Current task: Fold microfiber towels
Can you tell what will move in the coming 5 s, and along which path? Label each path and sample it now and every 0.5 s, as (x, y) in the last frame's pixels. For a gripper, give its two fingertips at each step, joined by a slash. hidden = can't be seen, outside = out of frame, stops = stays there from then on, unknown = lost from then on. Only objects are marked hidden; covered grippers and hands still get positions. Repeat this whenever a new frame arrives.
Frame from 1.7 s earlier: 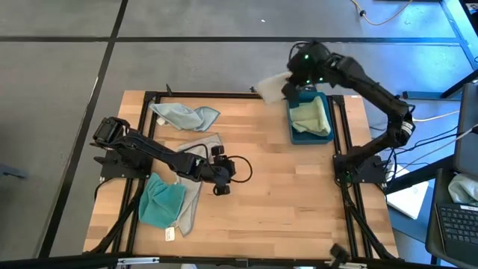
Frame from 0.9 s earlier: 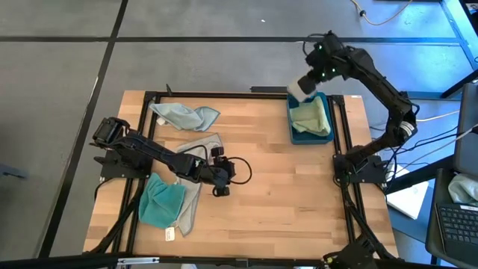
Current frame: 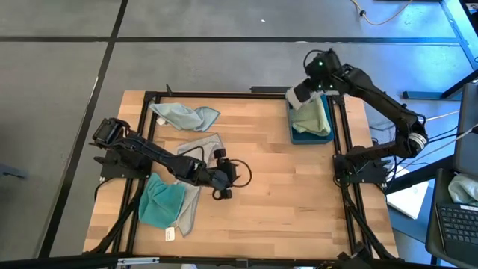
off-white microfiber towel: (300, 97) (300, 91) (299, 87) (299, 90) (304, 101) (286, 91) (277, 90) (274, 99) (270, 111) (284, 131) (297, 152)
robot's left gripper: (239, 166)/(240, 175) (264, 130)/(267, 140) (291, 112)/(293, 121) (295, 98)/(298, 107) (295, 101)/(299, 109) (295, 101)/(300, 111) (287, 93)/(293, 102) (286, 101)/(293, 109) (281, 106)/(288, 113) (276, 119)/(283, 125) (277, 135)/(281, 142)
robot's right gripper: (303, 84)/(304, 83) (305, 79)/(306, 79) (306, 74)/(308, 74) (307, 75)/(308, 75) (306, 88)/(307, 87) (293, 77)/(294, 77) (286, 80)/(287, 80) (280, 91)/(281, 91) (279, 99)/(280, 98) (279, 110)/(280, 110) (282, 124)/(282, 122)

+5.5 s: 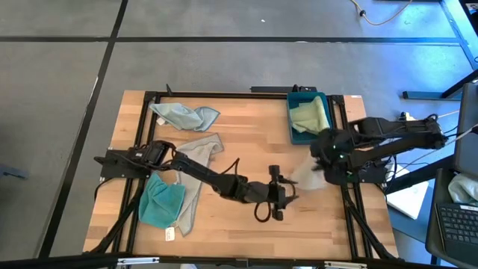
off-white microfiber towel: (310, 173) (323, 185) (308, 177) (294, 170) (300, 169) (292, 166) (290, 160) (298, 150) (301, 139) (301, 133) (300, 131)
robot's left gripper: (298, 184)/(299, 196) (305, 163)/(303, 175) (292, 159)/(284, 167) (293, 168)/(285, 176) (295, 154)/(287, 162) (297, 161)/(291, 170) (294, 152)/(289, 161) (296, 148)/(295, 149) (300, 131)/(300, 131) (299, 118)/(299, 118) (297, 119)/(297, 121)
robot's right gripper: (313, 171)/(313, 170) (335, 180)/(335, 178) (315, 171)/(315, 170) (301, 169)/(301, 168) (303, 173)/(303, 172) (299, 164)/(299, 163) (299, 160)/(299, 160) (301, 154)/(301, 154) (310, 134)/(310, 133) (309, 121)/(309, 120) (312, 119)/(312, 118)

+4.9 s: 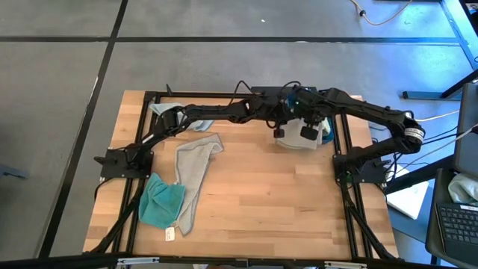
off-white microfiber towel: (300, 132) (302, 128) (306, 121) (307, 118) (307, 119) (308, 119) (309, 121) (312, 124) stops
robot's left gripper: (298, 118)/(298, 118) (291, 108)/(291, 116) (277, 113)/(276, 121) (264, 104)/(264, 112) (262, 104)/(262, 112) (259, 101)/(259, 109) (258, 100)/(258, 109) (258, 100)/(258, 108) (257, 104)/(256, 112) (256, 112)/(256, 120) (253, 113)/(253, 121)
robot's right gripper: (311, 119)/(311, 118) (313, 113)/(314, 113) (315, 107)/(316, 106) (321, 104)/(321, 101) (321, 100)/(324, 90) (302, 121)/(306, 112) (308, 135)/(310, 129) (305, 128)/(307, 123) (320, 117)/(325, 112) (314, 118)/(319, 114) (314, 115)/(318, 111)

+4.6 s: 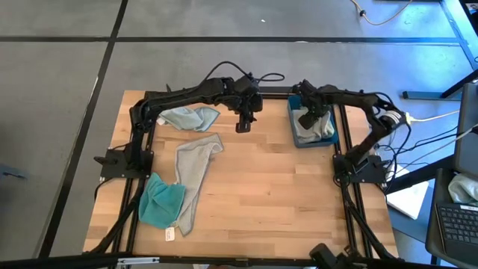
robot's left gripper: (256, 112)/(256, 120) (250, 111)/(250, 119) (228, 119)/(230, 127) (209, 136)/(212, 143) (192, 145)/(196, 152) (208, 140)/(211, 146) (214, 139)/(217, 148) (224, 140)/(225, 145) (221, 139)/(223, 147) (216, 140)/(217, 149) (218, 146)/(218, 147)
robot's right gripper: (315, 118)/(319, 114) (313, 112)/(317, 108) (283, 121)/(285, 116) (265, 148)/(265, 142) (253, 164)/(252, 157) (253, 177)/(251, 170) (251, 164)/(250, 158) (252, 156)/(252, 149) stops

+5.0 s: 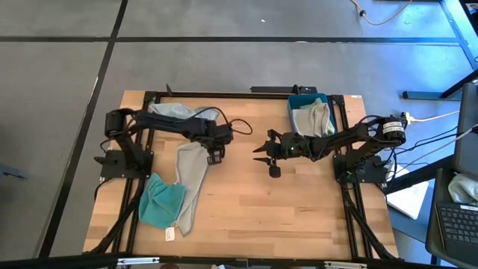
gray microfiber towel with tag: (193, 179) (205, 187) (209, 189) (210, 189) (210, 188) (220, 178) (237, 160) (246, 160) (249, 173) (257, 175) (258, 171)
robot's left gripper: (218, 146)/(218, 147) (237, 154)/(237, 154) (234, 163)/(234, 163) (234, 161)/(234, 161) (232, 158)/(232, 158) (222, 141)/(222, 141) (209, 116)/(210, 120) (239, 126)/(239, 131) (259, 135)/(257, 143) (250, 134)/(248, 142) (230, 160)/(227, 168)
robot's right gripper: (253, 159)/(253, 152) (253, 162)/(252, 155) (253, 164)/(252, 156) (252, 169)/(250, 156) (251, 163)/(251, 162) (252, 139)/(252, 139) (251, 116)/(251, 116) (251, 143)/(251, 143) (267, 155)/(267, 155) (272, 147)/(272, 147) (276, 141)/(276, 141)

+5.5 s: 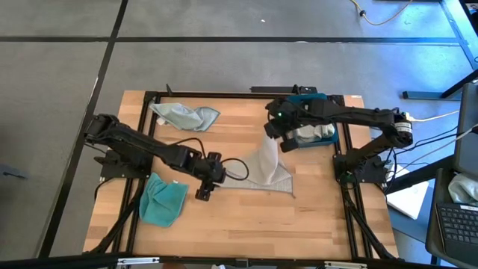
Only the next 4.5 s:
gray microfiber towel with tag: (259, 167) (258, 164) (256, 164) (256, 164) (256, 164) (256, 164) (256, 164) (256, 164) (254, 162) (252, 159)
robot's right gripper: (268, 132)/(268, 131) (268, 115)/(267, 110) (279, 154)/(276, 143) (293, 192)/(289, 184) (295, 199)/(290, 190) (298, 192)/(293, 186) (290, 195)/(286, 191) (285, 188)/(285, 188) (276, 177)/(276, 177) (272, 166)/(272, 166)

